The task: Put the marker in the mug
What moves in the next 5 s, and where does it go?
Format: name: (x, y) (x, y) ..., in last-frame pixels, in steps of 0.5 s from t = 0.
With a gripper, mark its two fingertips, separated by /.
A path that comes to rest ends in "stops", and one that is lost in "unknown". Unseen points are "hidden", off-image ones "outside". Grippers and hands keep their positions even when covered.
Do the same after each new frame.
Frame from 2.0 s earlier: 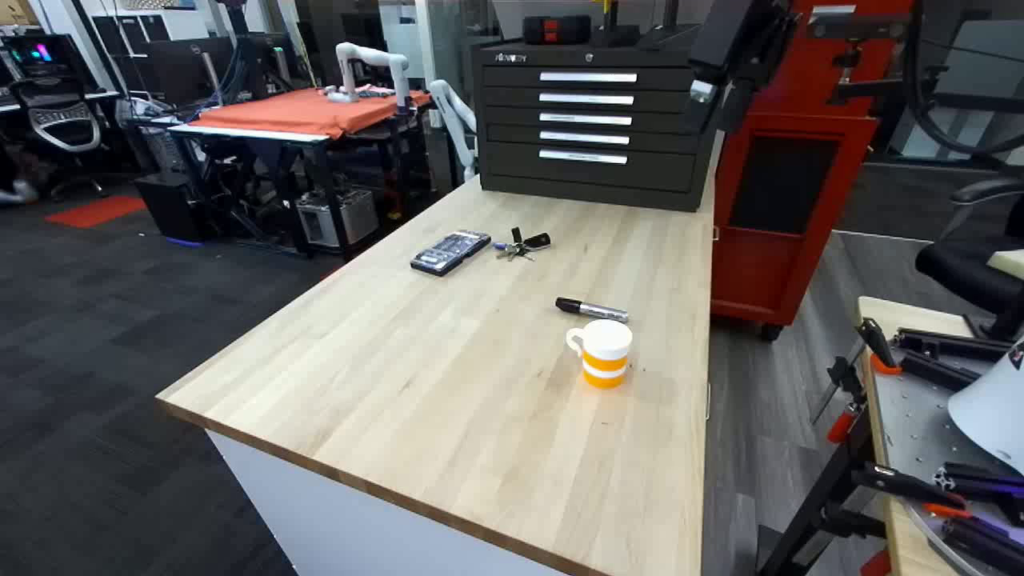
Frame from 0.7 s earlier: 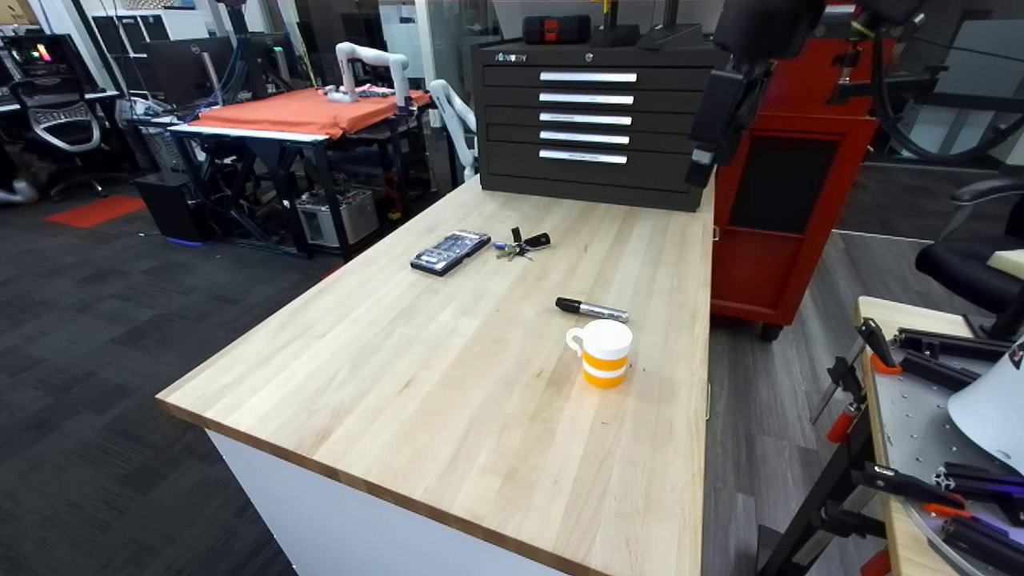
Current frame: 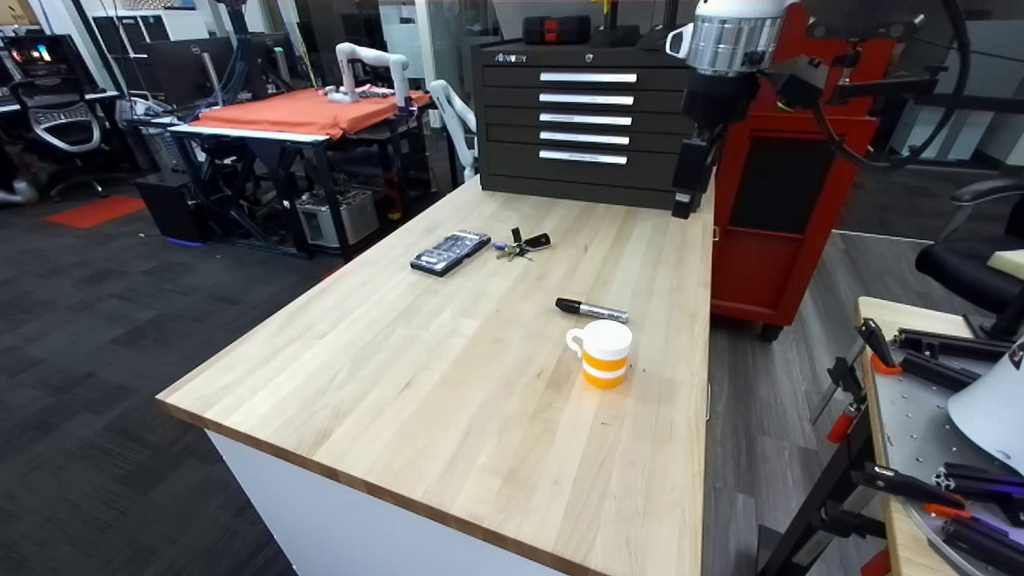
black robot gripper: (680, 216)/(693, 208) (672, 222)/(690, 210) (661, 234)/(675, 217) (643, 250)/(657, 230) (624, 268)/(638, 246) (604, 286)/(620, 261) (603, 298)/(618, 275) (607, 308)/(620, 290) (611, 318)/(622, 304) stops

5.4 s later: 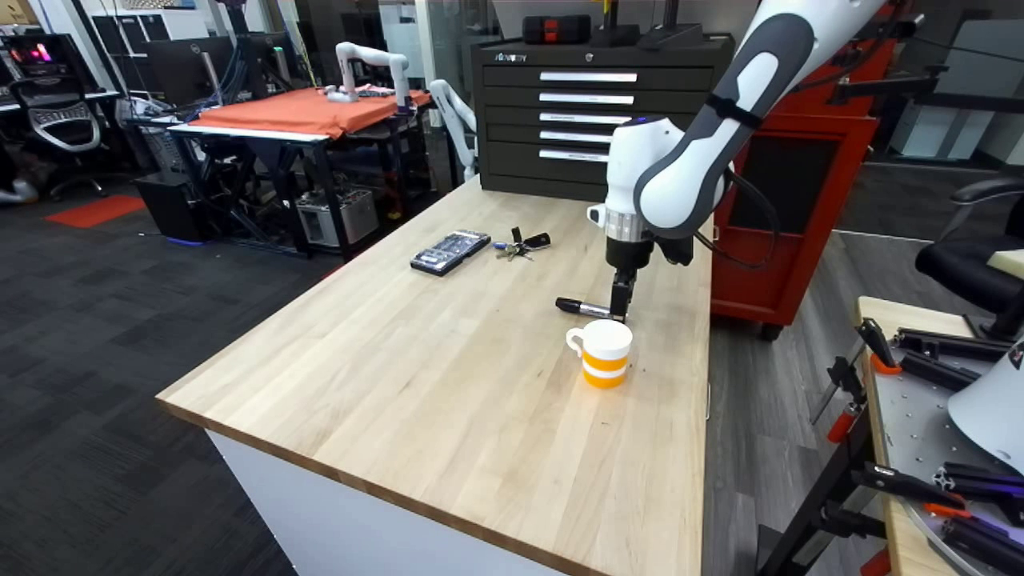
black and grey marker: (592, 309) (592, 309) (592, 306) (593, 300) (603, 283) (614, 262) (626, 242) (634, 246) (638, 251) (637, 259) (636, 270)
black robot gripper: (616, 320)/(624, 306) (613, 318)/(619, 308) (612, 315)/(616, 306) (613, 310)/(616, 300) (625, 289)/(627, 280) (641, 265)/(641, 255) (656, 240)/(654, 230) (664, 239)/(661, 229) (668, 240)/(665, 231) (665, 245)/(663, 236) (663, 253)/(662, 244)

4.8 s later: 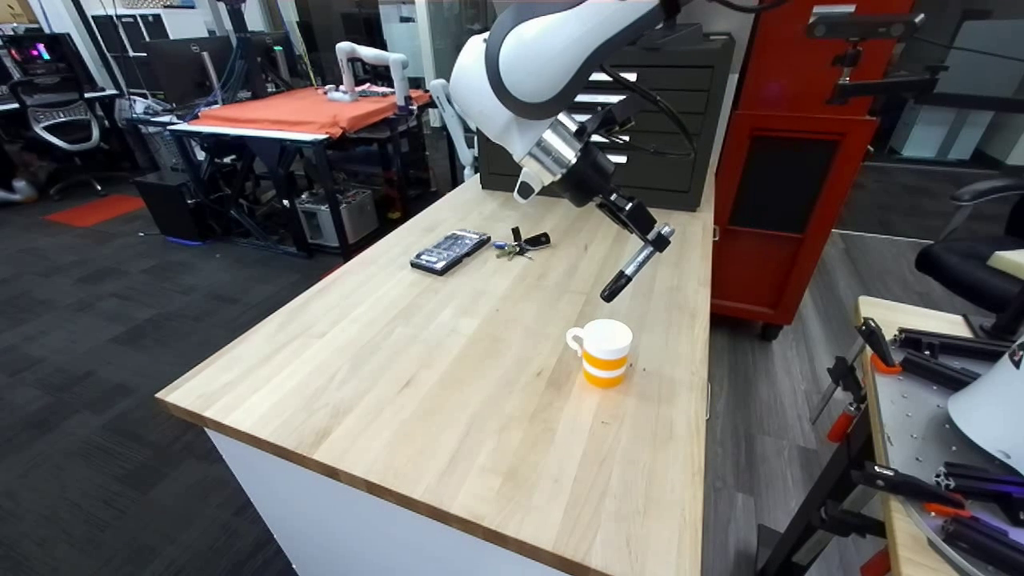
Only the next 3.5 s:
black and grey marker: (637, 264) (635, 278) (634, 292) (630, 305) (626, 311) (618, 325) (613, 333) (613, 333)
black robot gripper: (664, 248)/(662, 238) (661, 261)/(660, 252) (658, 275)/(658, 265) (653, 286)/(653, 276) (646, 289)/(646, 281) (642, 287)/(633, 273) (628, 269)/(611, 254) (606, 239)/(585, 229)

